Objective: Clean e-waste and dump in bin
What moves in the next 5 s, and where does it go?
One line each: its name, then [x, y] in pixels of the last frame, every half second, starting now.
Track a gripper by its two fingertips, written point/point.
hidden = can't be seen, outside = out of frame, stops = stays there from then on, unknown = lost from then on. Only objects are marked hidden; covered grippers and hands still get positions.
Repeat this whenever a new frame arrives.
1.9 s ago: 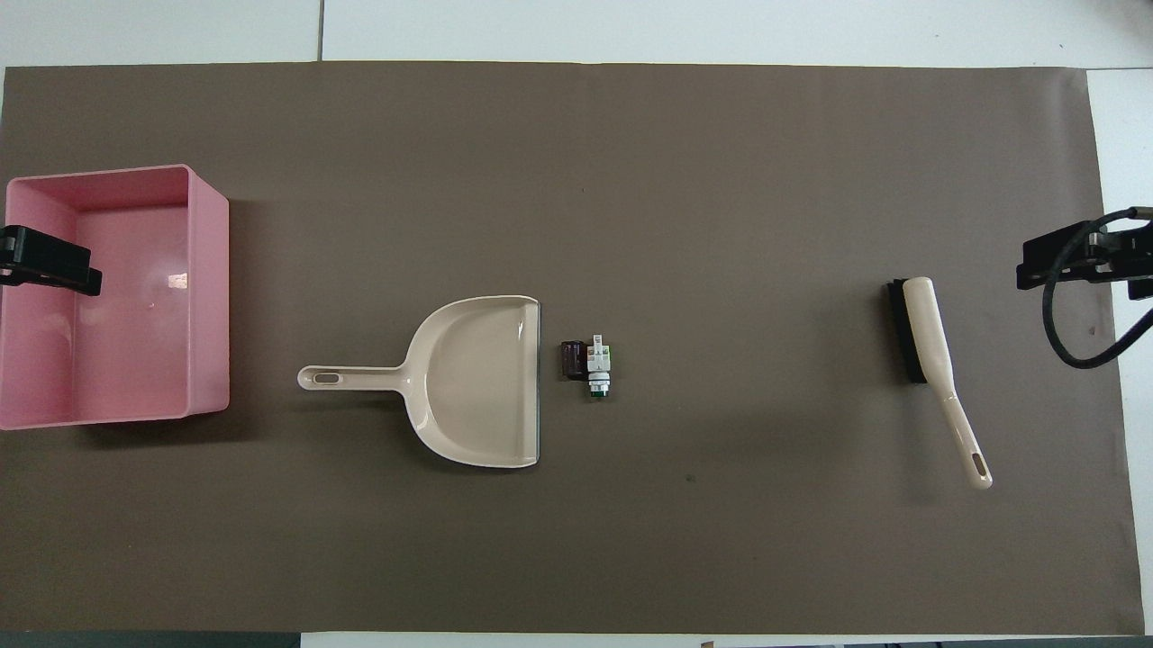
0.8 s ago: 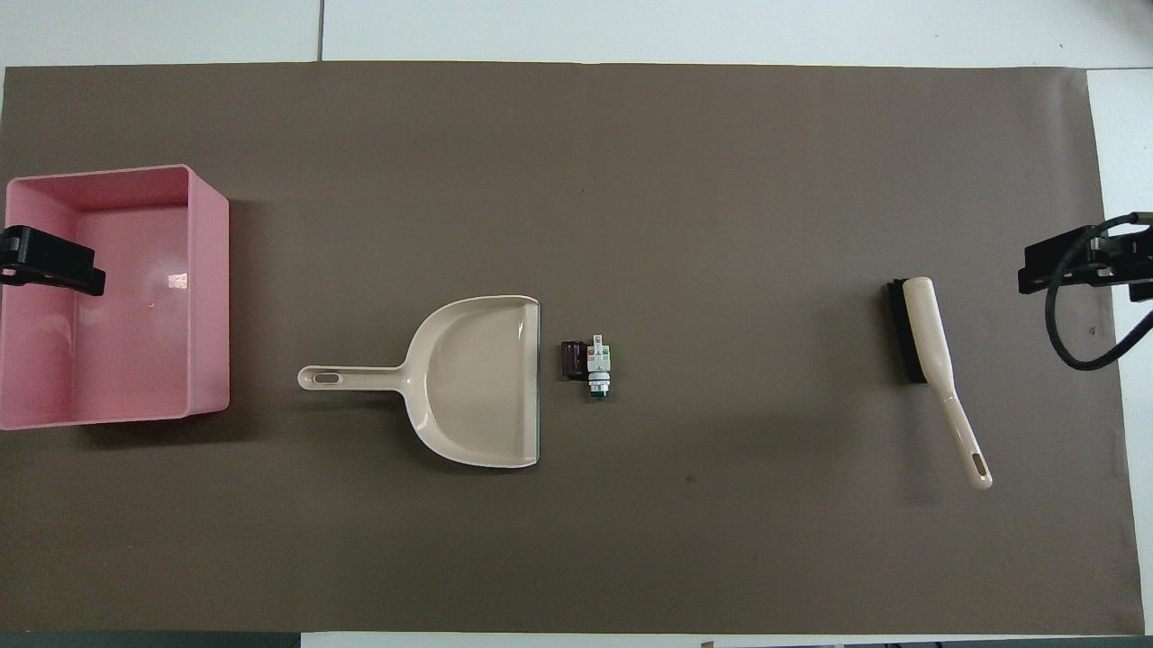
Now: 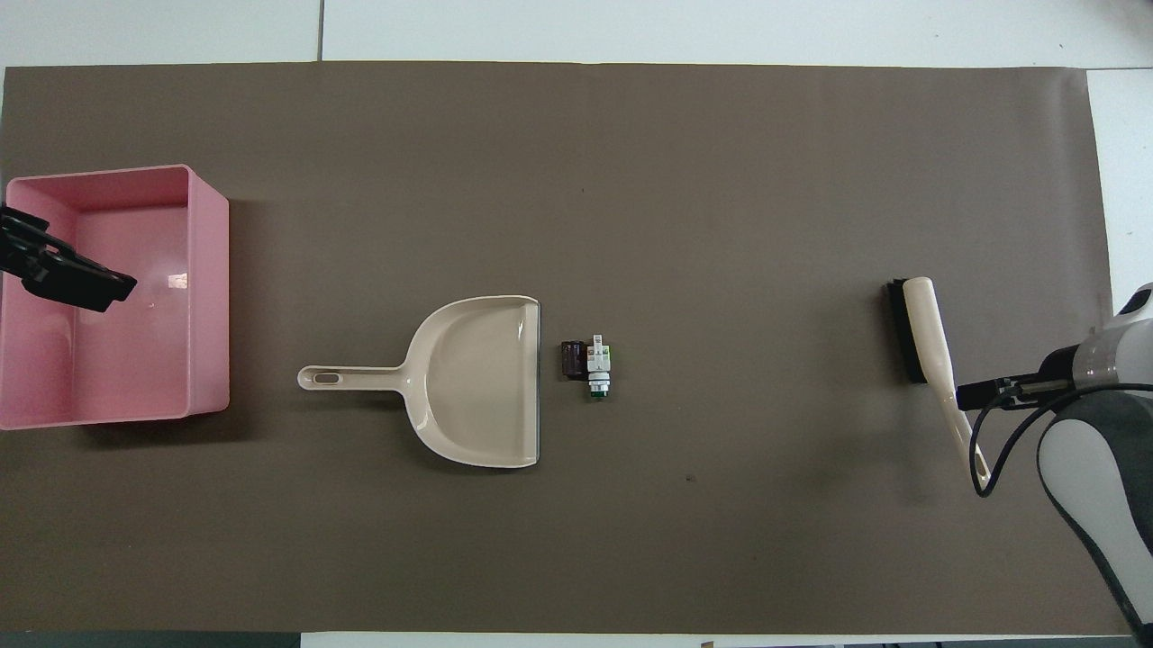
beige hand brush with black bristles: [935, 367] [935, 367] [935, 367] [935, 367] [944, 365] [944, 364] [914, 352] [813, 371] [732, 406] [682, 411] [651, 402]
robot's left gripper: [120, 286]/[38, 231] [225, 347]/[192, 270] [315, 378]/[302, 307] [358, 401]/[351, 337] [370, 407]/[363, 347] [390, 412]/[383, 356] [386, 396]/[384, 372] [366, 378]/[365, 353] [375, 380]/[376, 356] [395, 376]/[397, 352] [398, 377]/[399, 353]
robot's right gripper: [1036, 393]/[963, 399] [1004, 423]/[937, 426] [996, 427]/[936, 430] [988, 431]/[936, 433] [968, 433]/[947, 433] [965, 431]/[945, 432] [956, 404]/[935, 405] [837, 446]/[816, 449] [745, 484]/[724, 491] [709, 472]/[688, 476] [685, 457]/[665, 460]

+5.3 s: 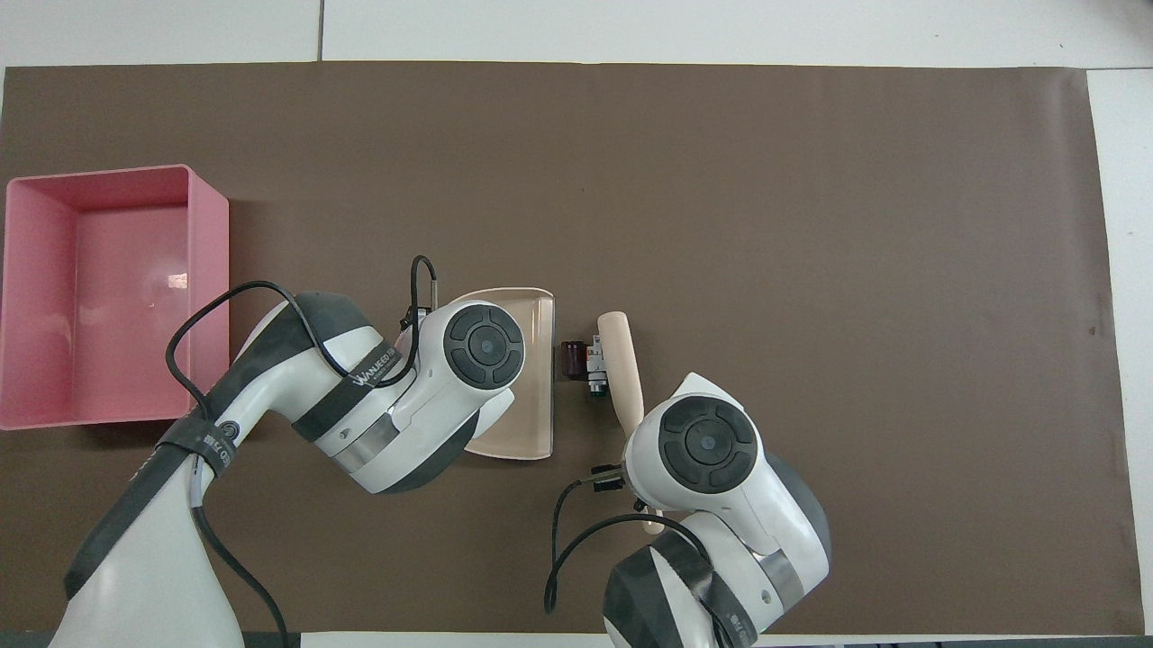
beige dustpan: [468, 373] [468, 373] [466, 369] [450, 347] [355, 317] [229, 279] [60, 270] [5, 280] [10, 295] [17, 310] [11, 323]
beige hand brush with black bristles: [627, 409] [564, 436] [521, 447] [591, 420] [783, 374] [960, 329] [968, 342] [968, 354] stops
black cylindrical capacitor: [573, 360] [530, 351] hidden [464, 301] [373, 277] [248, 245] [63, 214] hidden [27, 270] hidden [186, 239]
white and green push-button switch: [596, 365] [546, 383] hidden [479, 370] [382, 344] [253, 312] [77, 305] hidden [5, 328] [98, 330] [138, 331]
robot's left gripper: [398, 377]/[399, 354] [397, 378]/[398, 355] [397, 377]/[398, 354] [381, 356]/[380, 333] [321, 342]/[322, 317] [129, 299]/[128, 270] outside outside outside outside outside
robot's right gripper: [653, 472]/[633, 475] [593, 499]/[574, 504] [538, 508]/[519, 512] [594, 494]/[573, 496] [872, 436]/[849, 436] [991, 399]/[969, 400] [1000, 405]/[980, 407] [1002, 415]/[980, 417] [1079, 351]/[1002, 357] outside/[1060, 278] outside/[1072, 249]

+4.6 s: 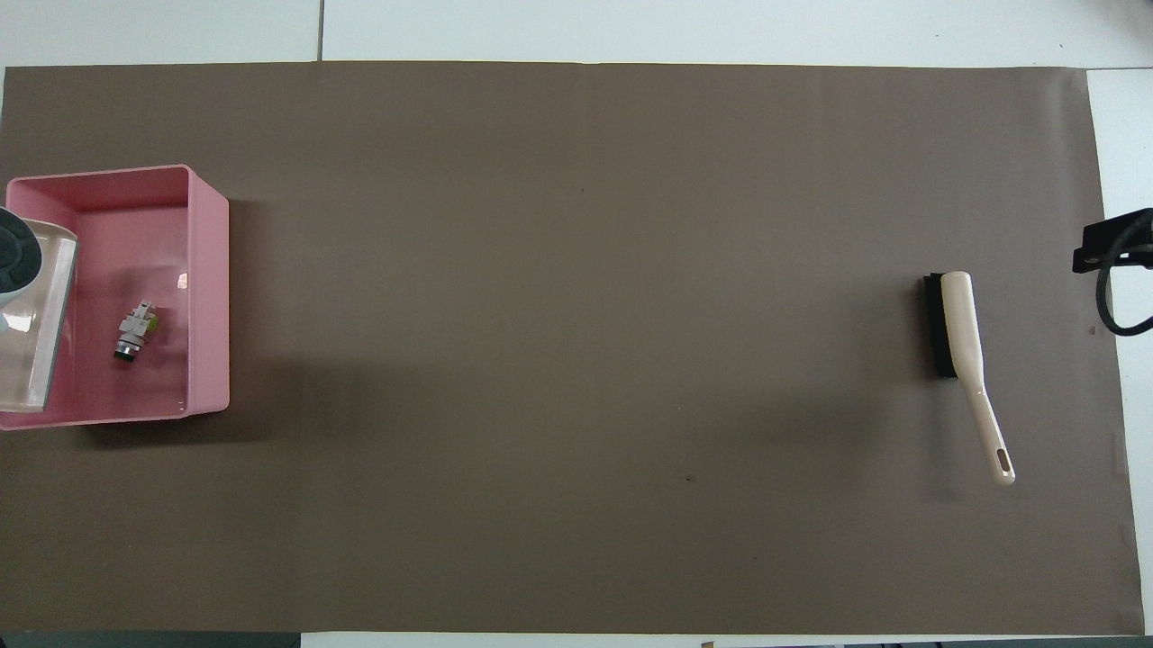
beige dustpan: [18, 315] [8, 327] [4, 334] [151, 338] [318, 347] [412, 350] [441, 349] stops
robot's left gripper: outside outside outside outside/[3, 287] [229, 349]/[234, 321] [347, 353]/[348, 328] [364, 355]/[366, 331] [325, 383]/[303, 317] [257, 378]/[182, 354] [155, 307]/[68, 307] [73, 264]/outside
robot's right gripper: outside/[1083, 260] outside/[1058, 253] [1146, 299]/[1041, 287] [1146, 296]/[1041, 284] [1139, 294]/[1033, 283] [1139, 294]/[1034, 283] [1139, 294]/[1034, 283] [1139, 294]/[1034, 283] [1139, 294]/[1034, 283] [1121, 294]/[1020, 280] [1123, 293]/[1022, 280]

